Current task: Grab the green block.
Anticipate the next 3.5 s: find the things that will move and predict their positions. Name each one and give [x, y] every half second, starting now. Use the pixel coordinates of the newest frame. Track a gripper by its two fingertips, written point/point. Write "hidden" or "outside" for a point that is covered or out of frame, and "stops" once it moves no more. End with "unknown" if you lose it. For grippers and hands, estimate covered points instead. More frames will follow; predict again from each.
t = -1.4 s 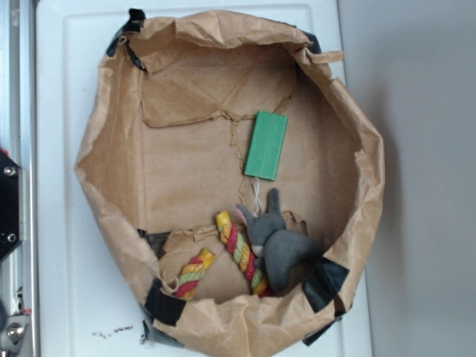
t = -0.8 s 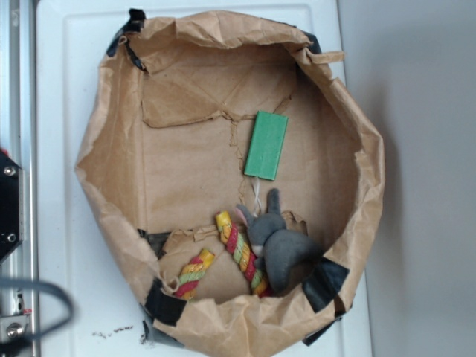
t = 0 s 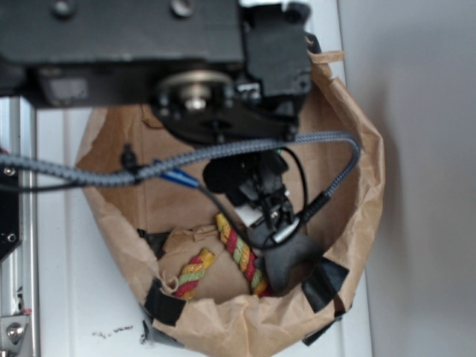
robot's right gripper: [201, 138]/[256, 212] [203, 135]/[260, 207] [242, 150]/[297, 199] [235, 153]/[288, 193] [234, 147]/[288, 179] [233, 152]/[289, 179] [241, 164]/[277, 184] [233, 163]/[264, 187]

